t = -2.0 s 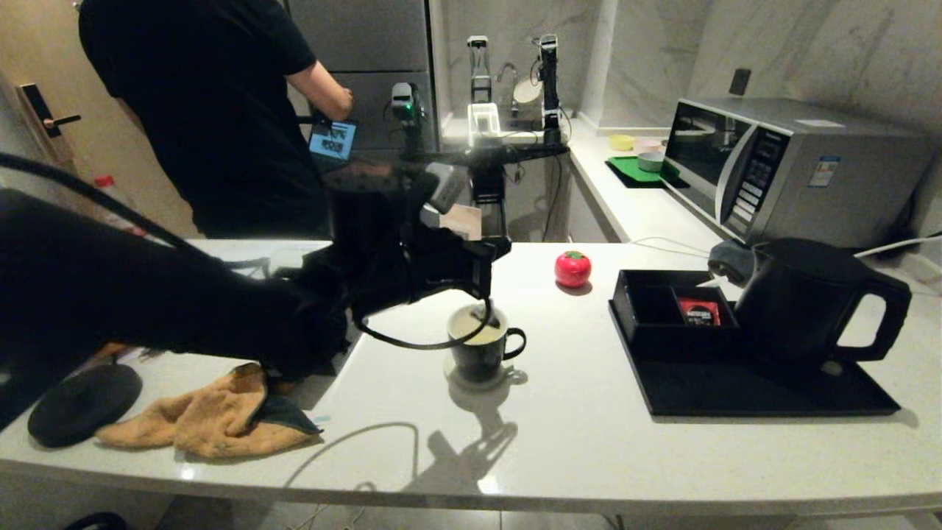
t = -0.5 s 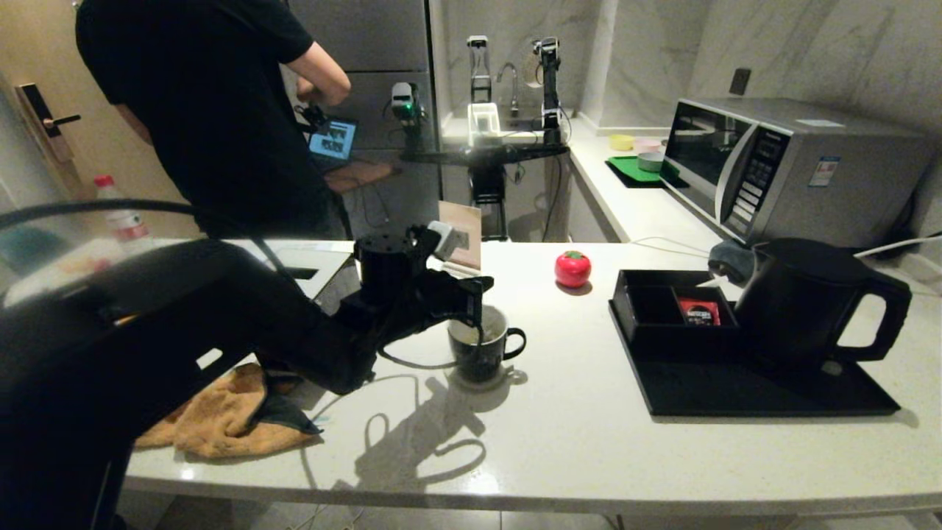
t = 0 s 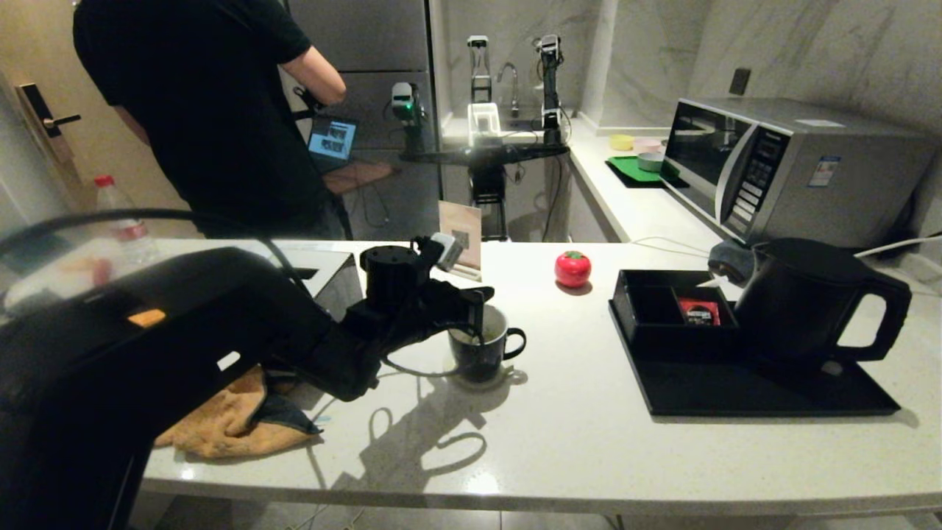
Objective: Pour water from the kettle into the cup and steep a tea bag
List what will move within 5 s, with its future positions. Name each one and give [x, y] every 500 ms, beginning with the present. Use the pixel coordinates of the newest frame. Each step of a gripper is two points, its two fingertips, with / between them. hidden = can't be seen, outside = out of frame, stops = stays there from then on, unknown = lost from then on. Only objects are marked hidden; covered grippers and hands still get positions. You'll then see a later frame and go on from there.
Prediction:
tea bag: [475, 340] [477, 325] [478, 306] [473, 312] [475, 336] [476, 330] [477, 325] [478, 311] [469, 315] [468, 330] hidden
robot's left gripper: [490, 290]/[492, 291] [486, 261]/[488, 262] [479, 229]/[481, 229] [479, 245]/[481, 246] [489, 273]/[491, 274] [492, 290]/[494, 290] [489, 270]/[490, 270] [483, 231]/[485, 232] [479, 245]/[480, 246] [476, 269]/[477, 269] [477, 291]/[479, 292]

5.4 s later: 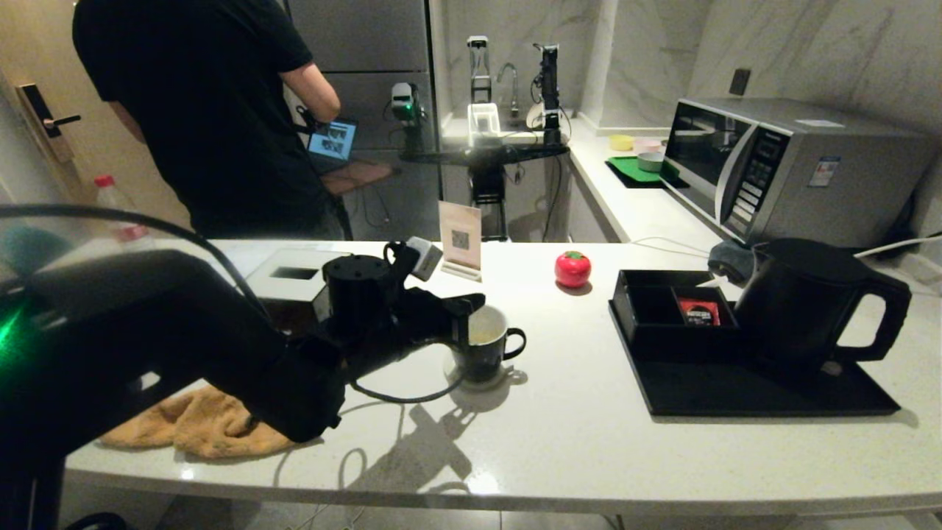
tea bag: hidden [480, 329] [483, 292] [480, 285] [480, 277] [483, 264] [461, 242] [407, 217] [365, 208] [340, 214] [330, 235]
robot's left gripper: [481, 297]/[482, 297] [488, 256]/[489, 256] [490, 213]/[491, 213] [487, 203]/[489, 203] [487, 202]/[489, 203] [491, 180]/[492, 180] [464, 159]/[465, 159] [400, 133]/[401, 133] [367, 134]/[368, 134] [311, 130]/[313, 130] [300, 161]/[302, 161]

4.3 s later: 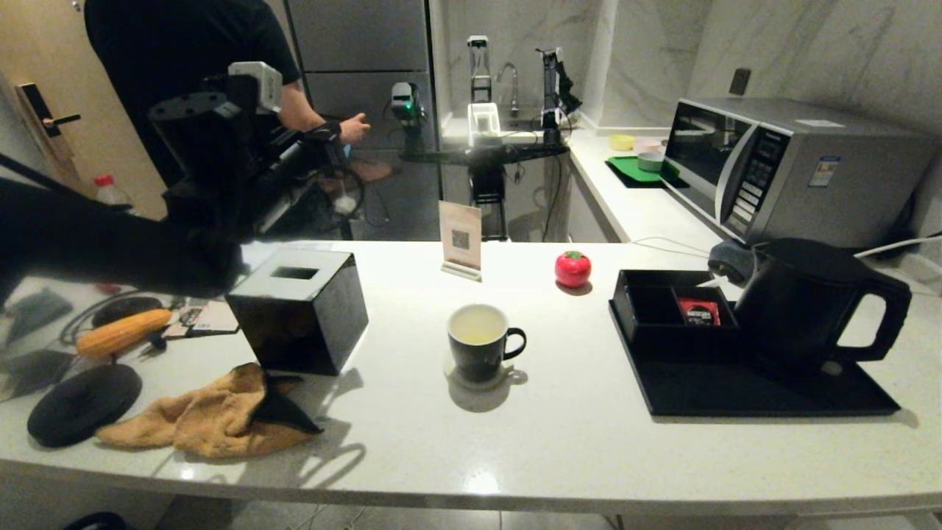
tea bag: [344, 205] [334, 225] [324, 246] [314, 263] [303, 268] [299, 273] hidden hidden hidden hidden hidden
robot's left gripper: [336, 129]/[337, 129] [303, 147]/[305, 147] [304, 183]/[305, 183] [303, 197]/[305, 197] [279, 198]/[280, 198] [275, 221]/[277, 221] [281, 232]/[283, 232] [288, 242]/[290, 242] [292, 245]/[293, 245] [279, 247]/[307, 246] [268, 246]/[317, 244]

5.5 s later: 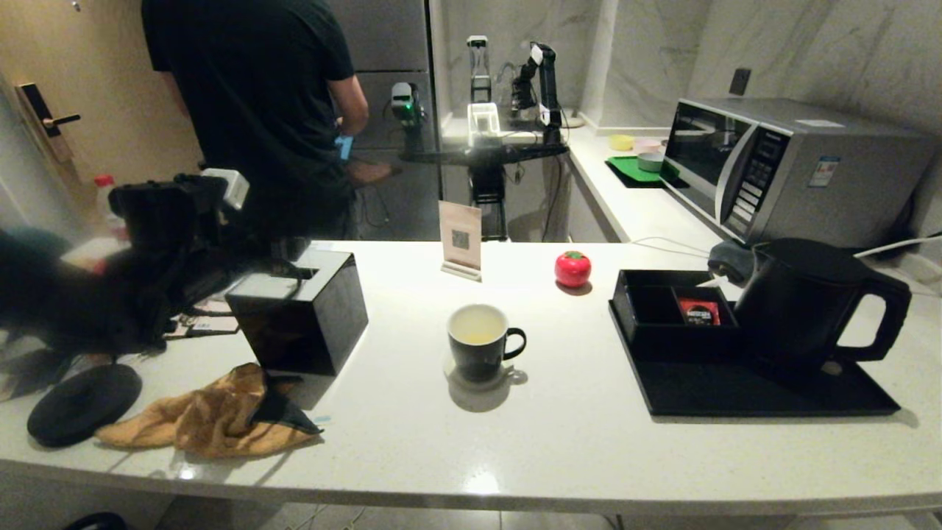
robot's left gripper: [249, 236]/[309, 239] [234, 229]/[298, 235] [232, 226]/[296, 233] [228, 230]/[292, 237] [217, 231]/[276, 249] [218, 232]/[273, 260] [230, 229]/[277, 265] [239, 237]/[279, 278] [232, 249]/[271, 289] [227, 273]/[264, 314] [224, 284]/[259, 326]

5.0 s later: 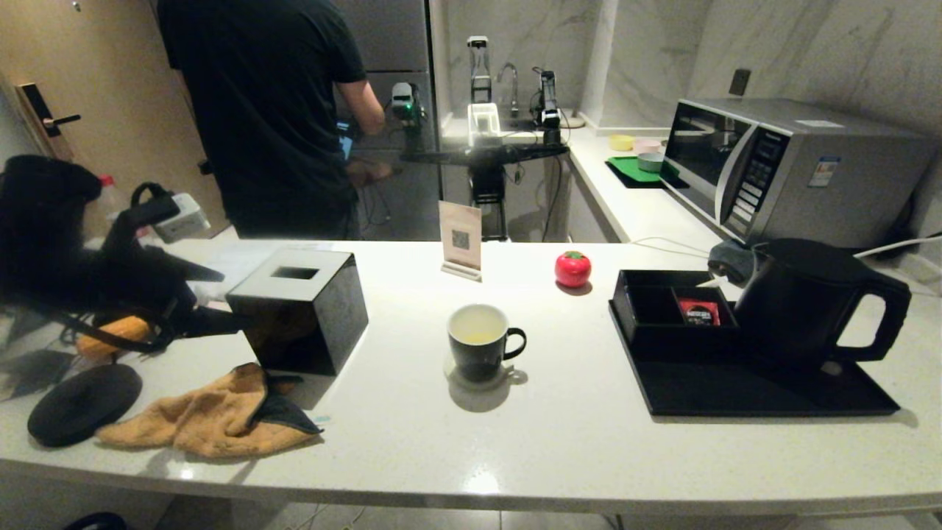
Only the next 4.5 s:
robot's left gripper: [224, 284]/[259, 326] [215, 256]/[261, 293] [225, 230]/[255, 245] [213, 279]/[215, 280] [159, 389]/[161, 389] outside outside outside stops

